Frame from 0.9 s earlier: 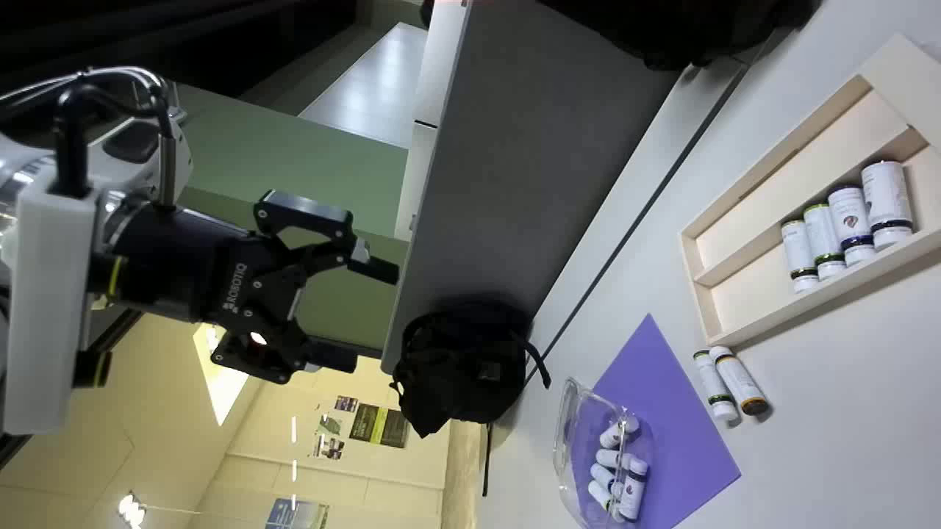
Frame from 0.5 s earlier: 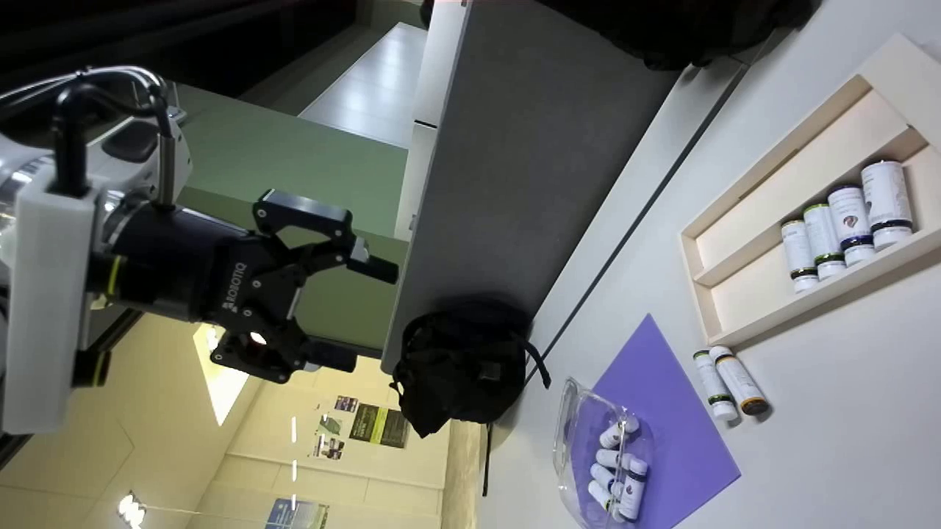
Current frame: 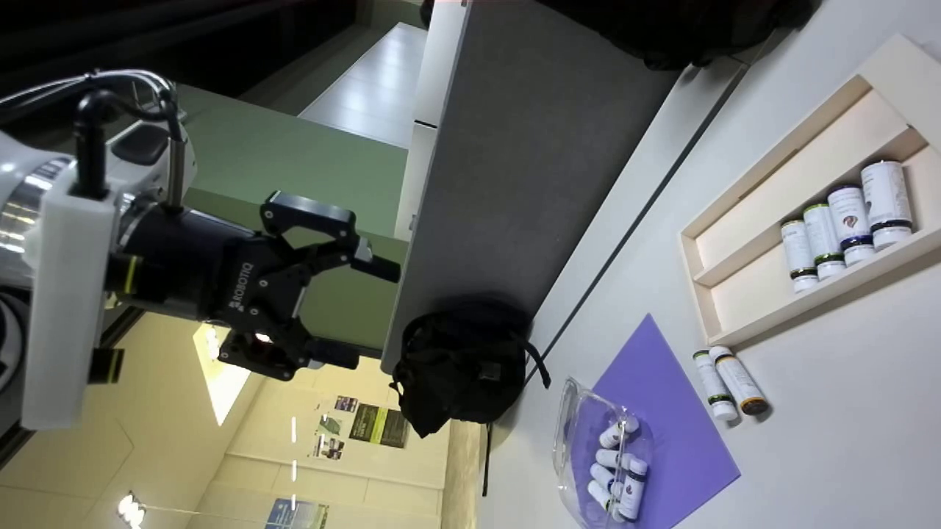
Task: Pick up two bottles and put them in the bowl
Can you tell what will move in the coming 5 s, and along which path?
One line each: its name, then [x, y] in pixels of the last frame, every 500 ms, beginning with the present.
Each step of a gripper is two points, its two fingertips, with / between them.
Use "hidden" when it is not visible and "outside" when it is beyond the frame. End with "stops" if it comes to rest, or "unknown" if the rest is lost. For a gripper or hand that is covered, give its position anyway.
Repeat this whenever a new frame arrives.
white bottle with green band: [715, 386] [715, 386] [715, 386] [715, 386] [715, 386] [715, 386] [715, 386] [673, 385] [604, 382] [535, 379] [500, 414]
white bottle with orange band: [740, 381] [740, 381] [740, 381] [740, 381] [740, 381] [740, 381] [740, 381] [695, 378] [620, 374] [545, 370] [509, 406]
gripper: [397, 272]/[360, 353] [463, 304]/[424, 365] [549, 324]/[516, 371] [666, 343]/[618, 385] [751, 353]/[687, 390] [731, 358]/[672, 392] [745, 371]/[686, 404] [760, 375]/[712, 405] [731, 377]/[712, 390] [598, 373]/[598, 373] [518, 425]/[518, 426]

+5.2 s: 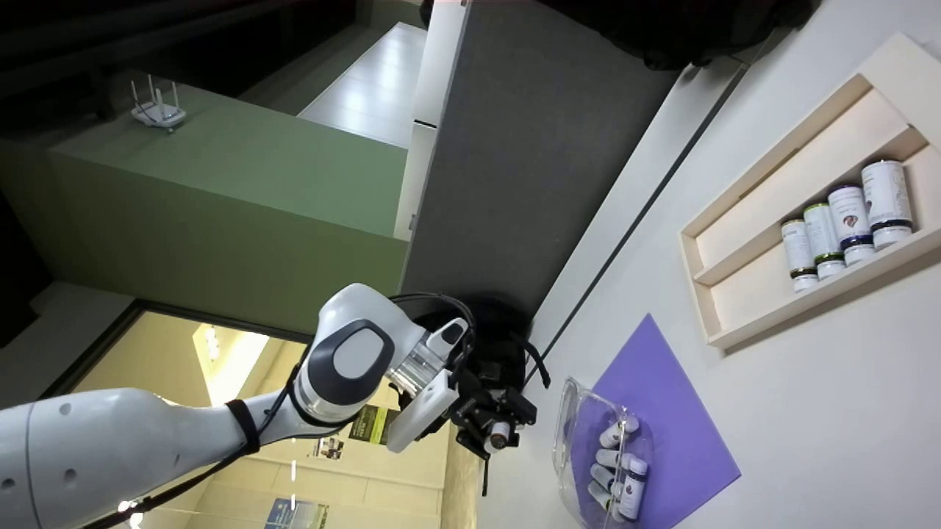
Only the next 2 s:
white bottle with green band: [493, 436] [532, 449] [573, 448] [552, 448] [557, 483]
white bottle with orange band: [501, 428] [540, 439] [579, 435] [569, 427] [619, 429]
gripper: [526, 448]/[526, 448] [565, 460]/[565, 461] [614, 455]/[609, 461] [561, 414]/[544, 440] [480, 385]/[451, 426]

